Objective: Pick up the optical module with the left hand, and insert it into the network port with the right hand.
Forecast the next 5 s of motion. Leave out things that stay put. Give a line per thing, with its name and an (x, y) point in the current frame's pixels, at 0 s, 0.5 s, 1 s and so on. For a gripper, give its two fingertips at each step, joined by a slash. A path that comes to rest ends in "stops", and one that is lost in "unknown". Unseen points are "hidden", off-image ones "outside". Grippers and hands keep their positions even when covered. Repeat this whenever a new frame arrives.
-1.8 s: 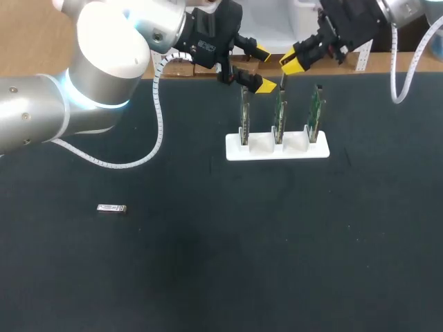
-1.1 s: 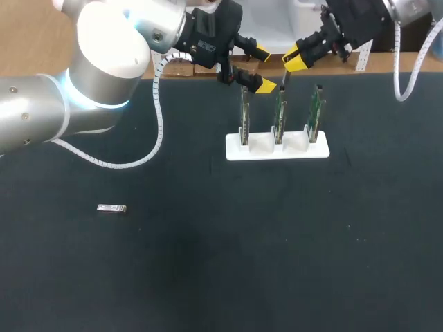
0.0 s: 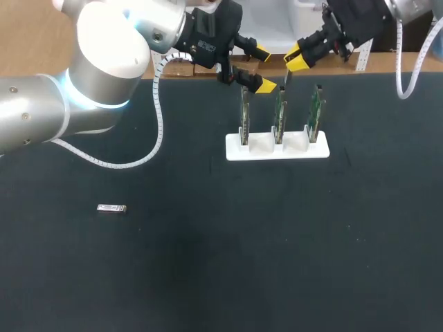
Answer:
robot's right gripper: (288, 66)/(287, 62) (288, 66)/(286, 62) (284, 70)/(283, 66) stops

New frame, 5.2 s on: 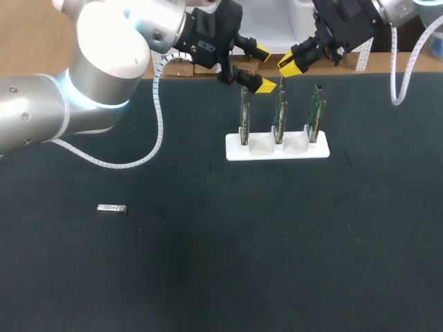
robot's right gripper: (282, 72)/(281, 68) (282, 71)/(281, 67) (283, 71)/(282, 67) (283, 74)/(282, 71) (282, 76)/(281, 72) (283, 79)/(280, 67) (286, 81)/(280, 55) (295, 74)/(289, 49) (297, 70)/(291, 45) (298, 59)/(296, 53) (292, 58)/(292, 58)

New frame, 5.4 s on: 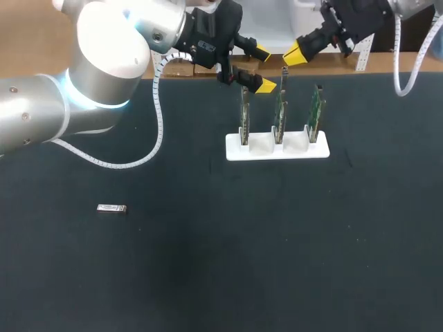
silver optical module: (284, 79) (284, 80) (284, 81) (283, 86) stops
robot's right gripper: (286, 60)/(286, 60) (280, 64)/(280, 64) (281, 65)/(281, 65) (281, 72)/(281, 72) (282, 76)/(282, 76) (282, 79)/(282, 78) (282, 80)/(282, 79) (282, 80)/(282, 79) (279, 71)/(279, 70) (301, 54)/(301, 54) (332, 46)/(332, 45)

